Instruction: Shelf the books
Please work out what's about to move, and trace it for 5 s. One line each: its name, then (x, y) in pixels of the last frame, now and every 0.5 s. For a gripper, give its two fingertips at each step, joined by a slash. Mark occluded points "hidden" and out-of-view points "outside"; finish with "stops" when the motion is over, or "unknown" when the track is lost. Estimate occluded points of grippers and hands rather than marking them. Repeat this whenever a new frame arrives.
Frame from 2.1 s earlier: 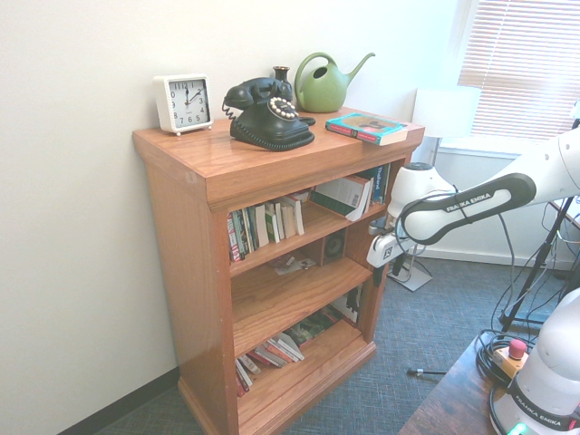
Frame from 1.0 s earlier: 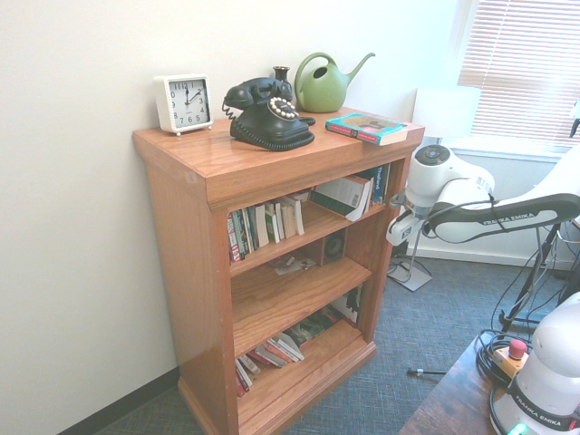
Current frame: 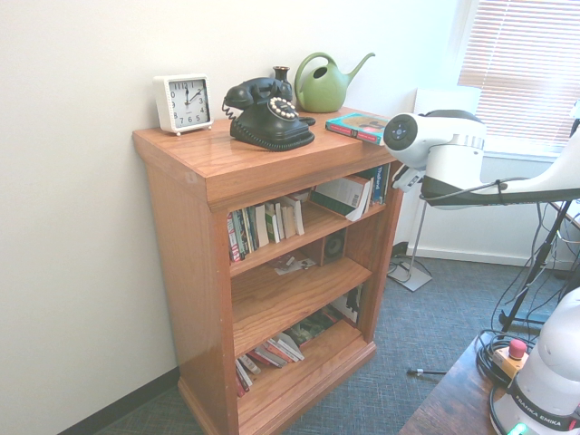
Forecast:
robot gripper: (424, 170)/(450, 159) (421, 157)/(448, 137) (417, 151)/(440, 126) (414, 150)/(434, 124) (410, 151)/(427, 124) (404, 151)/(420, 124) (396, 148)/(412, 120) (396, 146)/(409, 121) (396, 145)/(407, 127) (395, 144)/(404, 131) (397, 141)/(404, 132)

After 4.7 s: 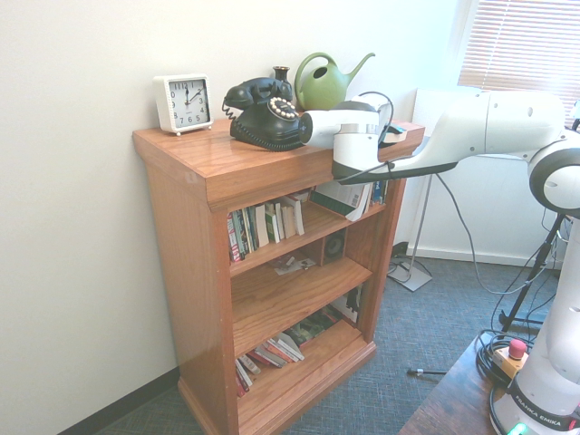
teal and red book: (366, 129) (380, 129) (393, 129) (392, 152) (387, 180) (378, 205) (359, 213) (345, 215) (332, 216) (321, 215) (312, 214)
robot gripper: (395, 143)/(402, 132) (398, 140)/(405, 131) (400, 137)/(408, 130) (397, 158)/(405, 152) (392, 185)/(400, 179) (384, 208)/(392, 203) (366, 215)/(374, 210) (351, 217)/(359, 212) (338, 216)/(347, 211) (327, 214)/(335, 209) (315, 212)/(323, 206)

